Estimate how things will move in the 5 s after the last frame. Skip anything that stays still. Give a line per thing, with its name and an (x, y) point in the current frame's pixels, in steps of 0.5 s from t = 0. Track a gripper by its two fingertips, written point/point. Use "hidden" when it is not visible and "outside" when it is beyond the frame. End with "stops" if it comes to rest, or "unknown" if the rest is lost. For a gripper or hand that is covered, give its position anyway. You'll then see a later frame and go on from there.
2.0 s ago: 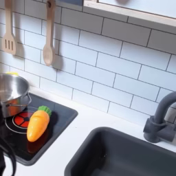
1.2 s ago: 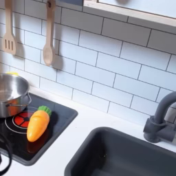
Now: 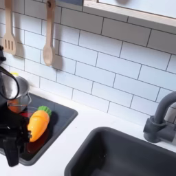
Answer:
gripper: outside/(15, 158) outside/(6, 133) outside outside outside outside/(2, 116) outside/(1, 94) outside outside outside outside

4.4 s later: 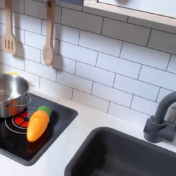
stainless steel pot: (4, 95) (4, 95) (4, 95) (4, 95) (4, 95) (4, 95) (6, 95) (7, 96) (6, 97) (6, 99) (6, 100)

